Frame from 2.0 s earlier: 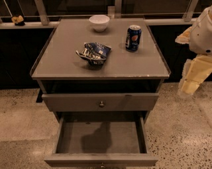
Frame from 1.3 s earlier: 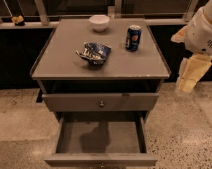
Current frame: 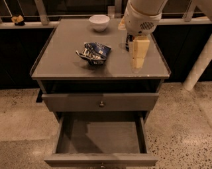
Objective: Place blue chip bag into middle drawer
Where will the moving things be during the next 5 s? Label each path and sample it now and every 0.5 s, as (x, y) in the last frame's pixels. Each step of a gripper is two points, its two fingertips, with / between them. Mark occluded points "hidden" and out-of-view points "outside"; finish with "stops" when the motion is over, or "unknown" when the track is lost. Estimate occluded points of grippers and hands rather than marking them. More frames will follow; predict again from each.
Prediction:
robot gripper: (136, 71)/(119, 28) (126, 67)/(107, 28) (113, 60)/(94, 24) (103, 56)/(87, 22) (99, 57)/(88, 25) (99, 59)/(88, 28) (98, 66)/(89, 35) (98, 73)/(90, 43) (98, 72)/(90, 46) (96, 69)/(92, 53) (95, 66)/(93, 57)

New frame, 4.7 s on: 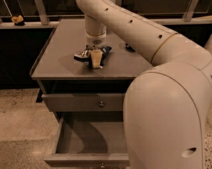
blue chip bag: (94, 56) (94, 55) (99, 55) (106, 54) (118, 54) (135, 53) (149, 54) (161, 53) (180, 49) (173, 61) (167, 70)
robot gripper: (96, 68)/(92, 56) (95, 64)/(93, 58) (99, 63)/(98, 59) (106, 63)/(105, 59) (118, 63)/(117, 58) (134, 63)/(133, 58) (147, 64)/(145, 59) (159, 64)/(158, 58) (178, 60)/(176, 55) (171, 71)/(169, 66) (165, 81)/(164, 76)

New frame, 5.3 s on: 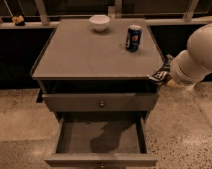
blue chip bag: (167, 73) (162, 90) (157, 106) (156, 109) (149, 127) (142, 143) (135, 151) (129, 141) (125, 135) (123, 131) (121, 128)
robot gripper: (166, 83)/(164, 78) (161, 100)/(160, 95) (156, 116)/(155, 111) (155, 119)/(154, 114) (148, 136)/(147, 131) (140, 151)/(139, 146) (133, 159)/(132, 154) (127, 149)/(127, 144) (124, 142)/(123, 138) (122, 138)/(121, 134) (119, 135)/(119, 131)

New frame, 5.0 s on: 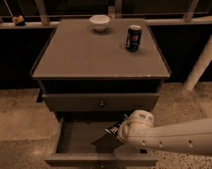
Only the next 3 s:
blue chip bag: (121, 128) (116, 130) (113, 132) (109, 135) (106, 136) stops
robot gripper: (119, 135)/(119, 131) (115, 136)/(115, 132) (112, 138)/(111, 134) (108, 141)/(108, 137) (106, 142)/(105, 138) (106, 143)/(105, 137) (106, 147)/(107, 134)

